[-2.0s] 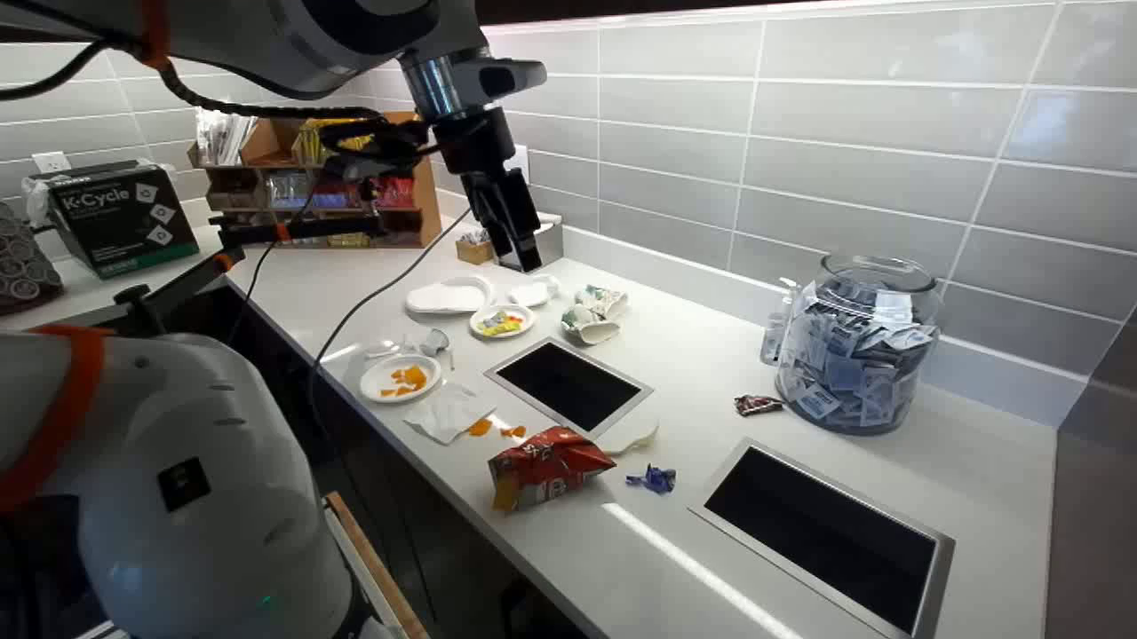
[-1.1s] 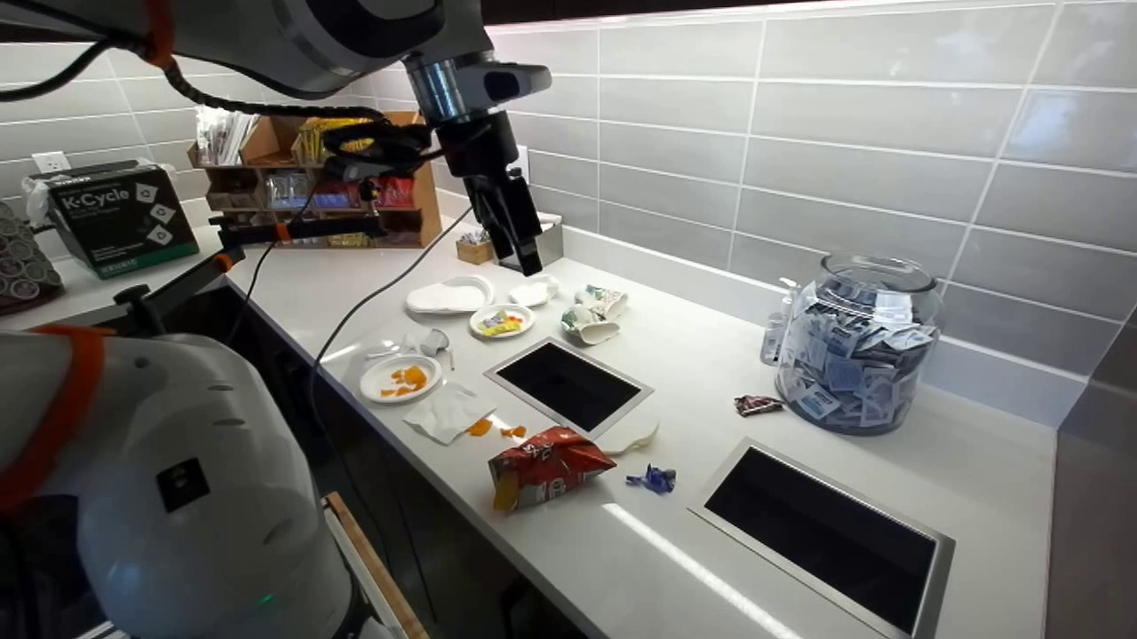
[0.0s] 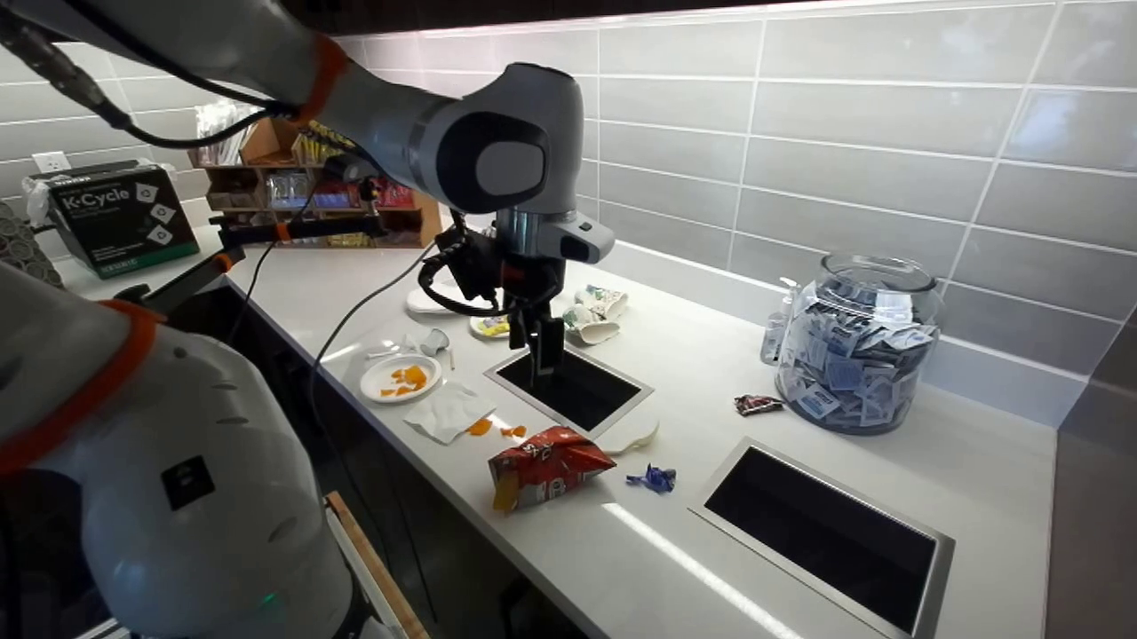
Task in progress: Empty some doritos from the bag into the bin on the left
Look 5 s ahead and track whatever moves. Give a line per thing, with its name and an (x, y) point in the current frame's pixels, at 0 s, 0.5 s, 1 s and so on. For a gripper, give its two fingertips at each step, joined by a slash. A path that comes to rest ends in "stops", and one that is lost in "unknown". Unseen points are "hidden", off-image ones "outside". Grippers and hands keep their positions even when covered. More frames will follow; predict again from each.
red Doritos bag: (549, 469) (549, 469) (549, 469) (549, 469) (549, 469) (550, 469) (553, 472) (555, 471) (550, 455) (556, 417) (569, 376)
gripper: (541, 386)/(518, 351) (541, 385)/(518, 350) (553, 394)/(525, 361) (563, 415)/(533, 383) (562, 449)/(532, 415) (576, 468)/(547, 434) (578, 465)/(565, 450) (574, 455)/(574, 454) (565, 450)/(565, 449) (575, 409)/(575, 409) (592, 361)/(591, 360)

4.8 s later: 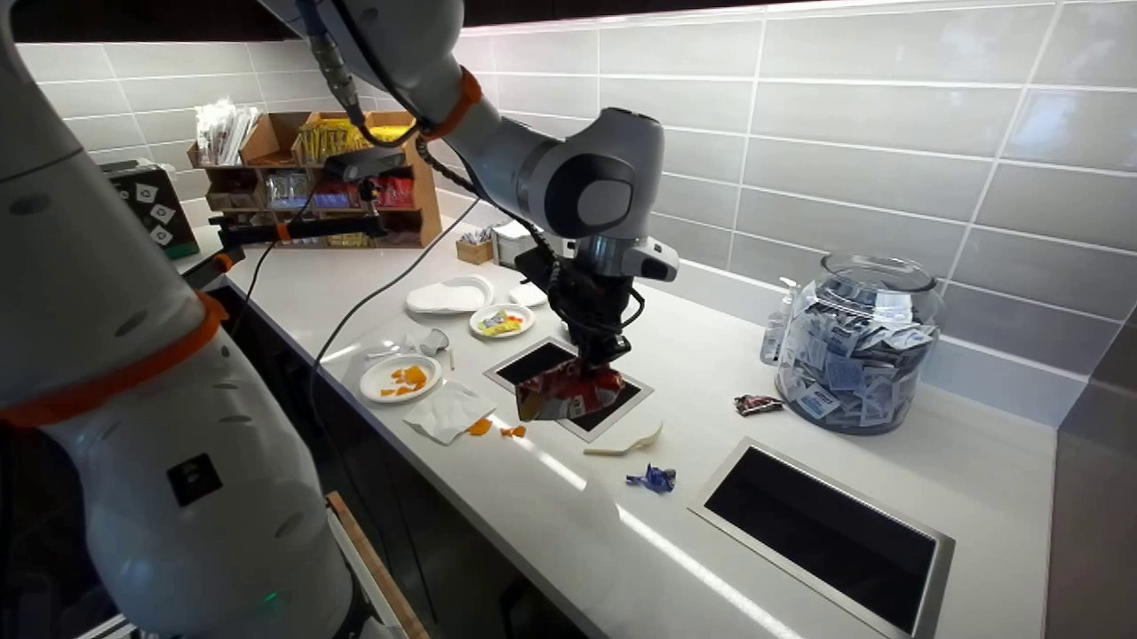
red Doritos bag: (567, 390) (573, 353) (576, 339) (577, 337) (579, 328) (583, 313) (593, 300) (602, 285) (603, 277) (594, 274) (575, 269)
gripper: (587, 381)/(586, 380) (592, 336)/(591, 336) (591, 322)/(590, 322) (591, 322)/(590, 322) (592, 317)/(592, 317) (591, 300)/(591, 300) (602, 284)/(602, 284) (612, 270)/(612, 270) (609, 261)/(609, 261) (599, 257)/(598, 257) (580, 250)/(580, 250)

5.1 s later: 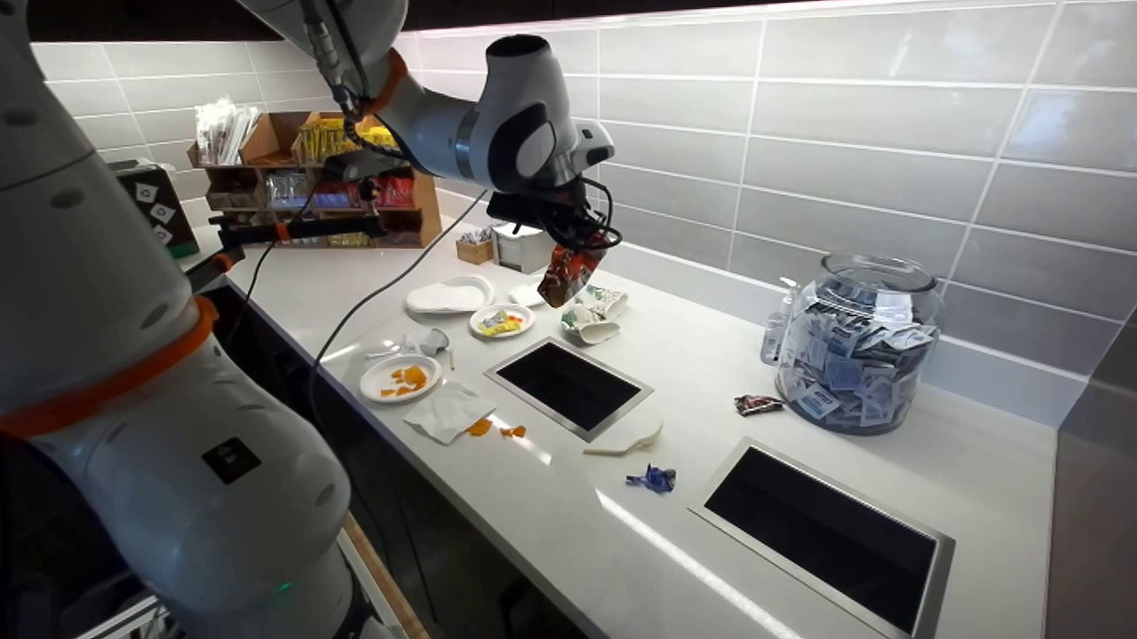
red Doritos bag: (572, 268) (568, 264) (569, 259) (570, 246) (555, 231) (567, 219) (570, 218) (576, 234) (582, 250) (578, 246) (574, 241)
orange Doritos chip: hidden hidden hidden hidden hidden (567, 261) (567, 261) (567, 277) (568, 330) hidden hidden
gripper: (578, 251)/(578, 250) (570, 246)/(570, 246) (571, 240)/(571, 240) (574, 232)/(573, 232) (553, 216)/(553, 216) (566, 206)/(565, 206) (570, 202)/(569, 202) (566, 220)/(566, 220) (583, 238)/(582, 238) (577, 233)/(576, 233) (573, 230)/(572, 229)

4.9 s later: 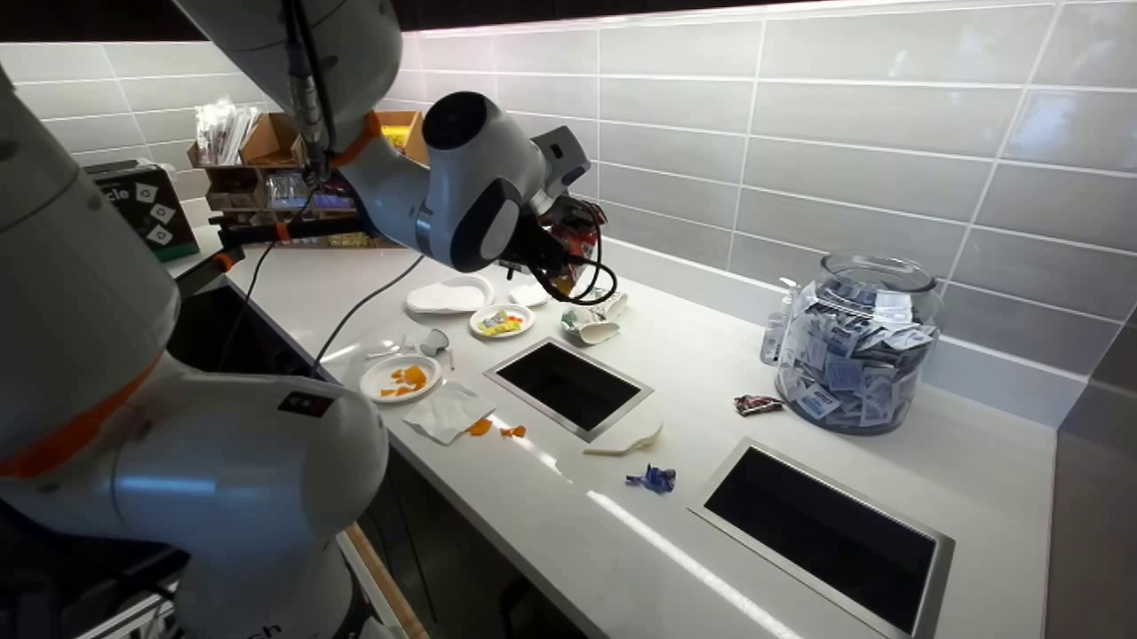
red Doritos bag: (574, 241) (575, 238) (574, 235) (573, 231) (572, 228) (573, 232) (578, 254) (578, 286) (555, 309) (540, 341) (543, 378)
gripper: (573, 230)/(572, 230) (575, 228)/(575, 228) (572, 230)/(572, 230) (570, 213)/(570, 213) (573, 215)/(572, 215) (572, 217)/(571, 217) (580, 244)/(579, 244) (593, 269)/(592, 269) (567, 291)/(567, 291) (559, 326)/(558, 326) (563, 369)/(563, 369)

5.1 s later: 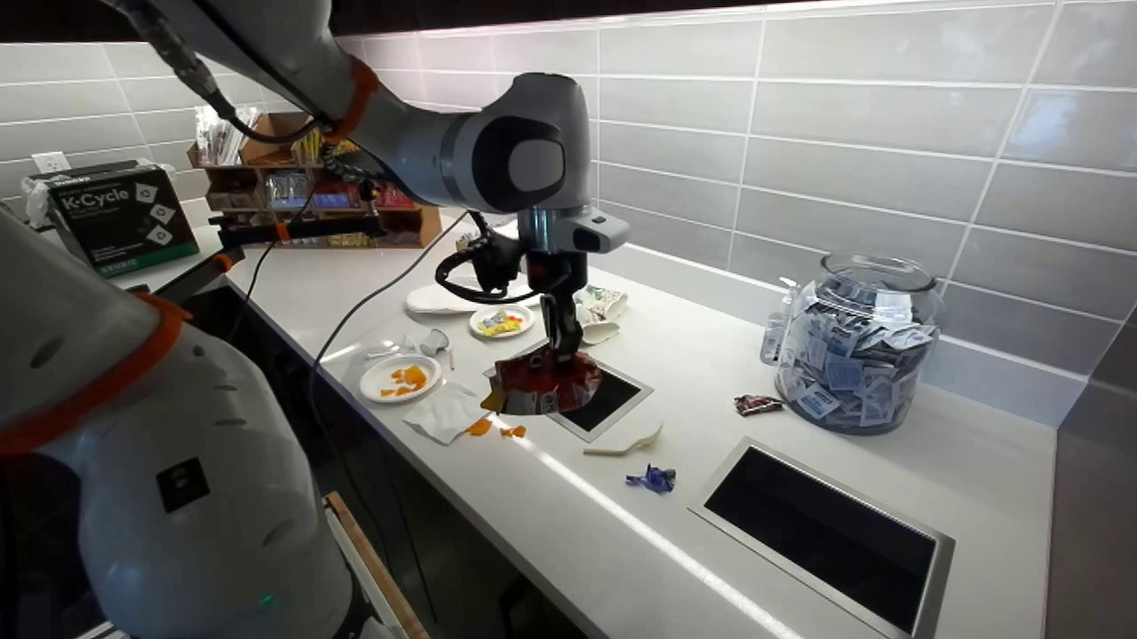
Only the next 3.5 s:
red Doritos bag: (544, 383) (554, 399) (565, 415) (564, 433) (567, 453) (574, 469) stops
gripper: (564, 374)/(564, 373) (566, 401)/(566, 401) (582, 408)/(582, 408) (581, 427)/(581, 426) (582, 444)/(581, 441) (586, 455)/(584, 430) (594, 440)/(590, 404) (590, 389)/(584, 359)

